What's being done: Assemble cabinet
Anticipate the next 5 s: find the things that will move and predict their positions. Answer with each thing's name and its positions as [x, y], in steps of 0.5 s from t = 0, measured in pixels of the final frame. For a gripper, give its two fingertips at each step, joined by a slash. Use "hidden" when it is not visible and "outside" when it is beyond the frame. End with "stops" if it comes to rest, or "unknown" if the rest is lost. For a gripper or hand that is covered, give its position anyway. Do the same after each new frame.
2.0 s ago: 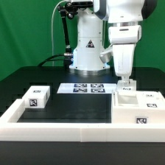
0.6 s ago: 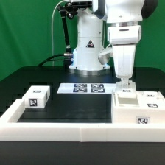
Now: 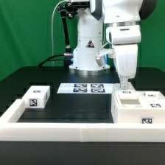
white cabinet door: [124, 89] [126, 92] [128, 94] [129, 96] [132, 100] stops
gripper: [124, 88]/[124, 88] [125, 91]/[124, 90] [125, 92]/[125, 92] [128, 96]/[127, 95] [130, 100]/[129, 99] [130, 101]/[129, 98] [133, 106]/[126, 95] [133, 106]/[126, 94] [131, 100]/[126, 89] [126, 90]/[126, 81] [120, 91]/[131, 83]

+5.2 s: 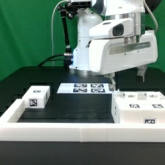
gripper: [116, 90]/[136, 83] [115, 89]/[146, 84] [118, 91]/[150, 88] [123, 93]/[154, 89] [125, 93]/[155, 89] [129, 95]/[158, 92] [117, 100]/[147, 98] [118, 103]/[147, 101] [117, 107]/[146, 106] [119, 107]/[148, 106] [119, 109]/[146, 108]

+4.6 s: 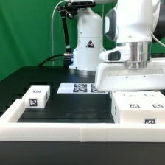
white cabinet door: [132, 101] [132, 101] [131, 99] [131, 98] [133, 94] [133, 93] [133, 92] [133, 91] stops
white cabinet body: [142, 108] [142, 108] [141, 107] [141, 106] [142, 102] [142, 100] [142, 98] [142, 98] [142, 95] [142, 95] [142, 94]
gripper: [120, 108]/[149, 106] [120, 109]/[146, 108] [131, 108]/[133, 108] [132, 107]/[132, 107] [135, 95]/[135, 95] [134, 94]/[134, 94] [135, 85]/[135, 85] [136, 82]/[136, 82] [137, 77]/[137, 77] [137, 72]/[137, 72] [137, 71]/[137, 71]

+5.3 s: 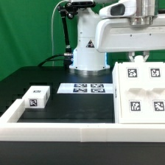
white cabinet door: [134, 91] [133, 93] [135, 102] stops
gripper: [137, 69]/[137, 69] [138, 64]/[138, 64] [141, 61]/[141, 61] [143, 61]/[146, 61] [130, 62]/[158, 60] [112, 68]/[144, 66] [83, 73]/[114, 72] [84, 73]/[115, 72] [67, 76]/[97, 75] [34, 81]/[64, 81] [35, 82]/[64, 82]

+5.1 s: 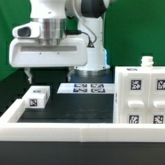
white cabinet top block: [36, 97] [36, 97] [36, 97] [36, 97] [38, 97] [49, 89] [67, 75] [88, 61] [117, 48] [137, 41] [142, 45]
gripper: [32, 84]/[61, 83] [25, 90]/[53, 90] [22, 92]/[50, 92] [24, 95]/[49, 95] [27, 95]/[47, 95] [40, 81]/[60, 81] [66, 63]/[87, 62] [71, 62]/[92, 61] [101, 43]/[125, 42] [129, 41]/[155, 40] [127, 41]/[154, 41]

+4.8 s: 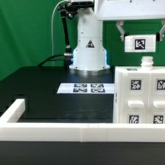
white cabinet door: [135, 102] [137, 102] [138, 102] [138, 102] [138, 102] [137, 102] [137, 102] [138, 102] stops
white cabinet body: [143, 96] [145, 96] [146, 97] [146, 97] [145, 97] [145, 97] [145, 97] [146, 97] stops
white cabinet top block: [140, 43] [145, 48] [149, 53] [150, 57] [150, 59] [148, 59] [146, 59] [147, 59] [149, 59] stops
gripper: [129, 41]/[155, 41] [126, 44]/[154, 43] [134, 49]/[162, 49] [134, 56]/[163, 56] [134, 56]/[163, 56] [135, 56]/[163, 56] [136, 55]/[164, 57] [142, 55]/[164, 58] [148, 55]/[163, 58] [153, 55]/[158, 59] [153, 49]/[162, 53]

